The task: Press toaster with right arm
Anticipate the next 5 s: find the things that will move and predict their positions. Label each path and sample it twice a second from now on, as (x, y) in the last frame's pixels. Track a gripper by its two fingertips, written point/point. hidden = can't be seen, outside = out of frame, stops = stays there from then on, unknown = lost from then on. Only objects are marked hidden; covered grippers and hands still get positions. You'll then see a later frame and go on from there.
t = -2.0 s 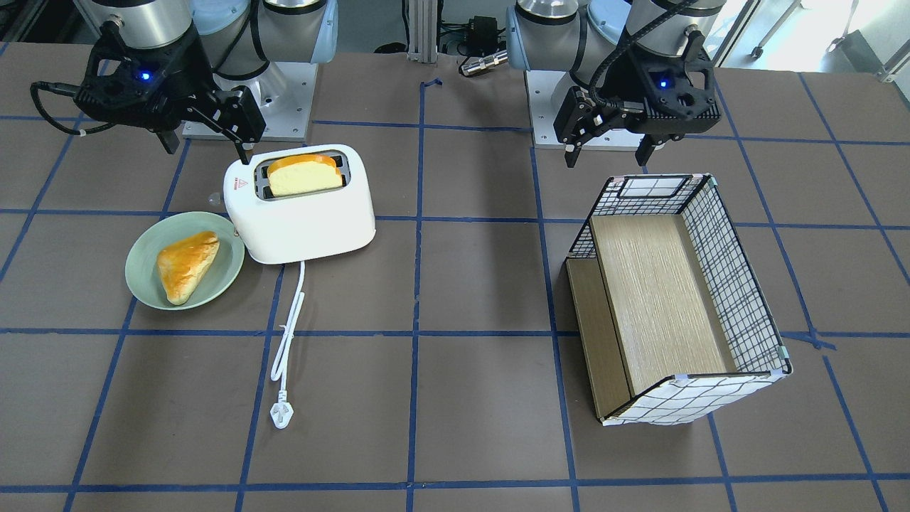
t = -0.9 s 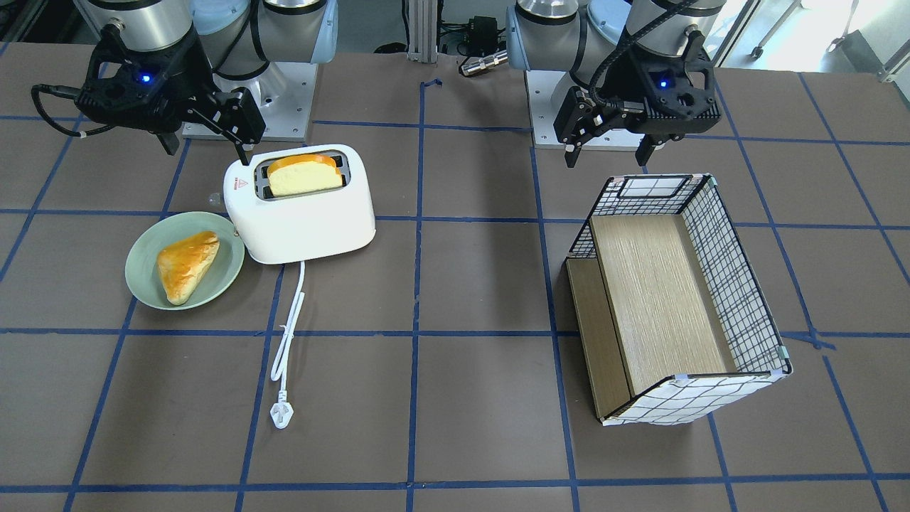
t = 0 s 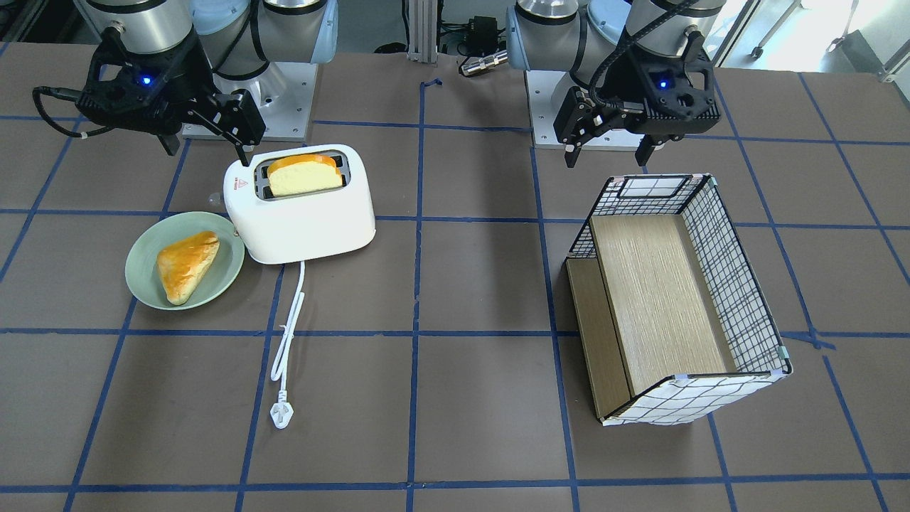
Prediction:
robot's right gripper: (249, 160)/(183, 150) (249, 159)/(182, 149) (247, 161)/(185, 151) (232, 160)/(206, 156) (179, 161)/(178, 161) (172, 169)/(172, 169) (197, 183)/(197, 183) (209, 187)/(209, 187) (214, 190)/(214, 190) stops

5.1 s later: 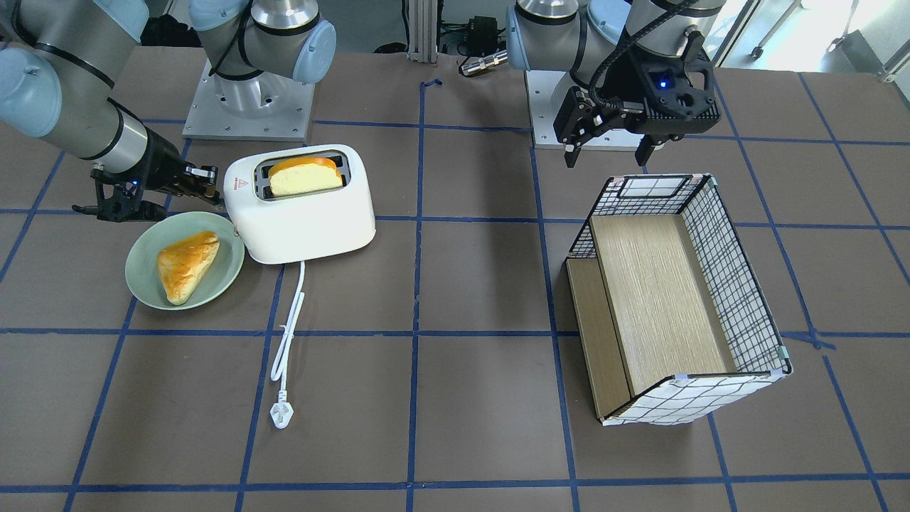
robot's right gripper: (219, 196)/(219, 196) (221, 203)/(221, 203) (224, 206)/(224, 206) (224, 209)/(224, 209) (199, 205)/(199, 205) (176, 194)/(132, 192) (172, 172)/(114, 163) (224, 171)/(162, 160) (270, 169)/(208, 158) (281, 168)/(218, 157) (273, 175)/(210, 164)

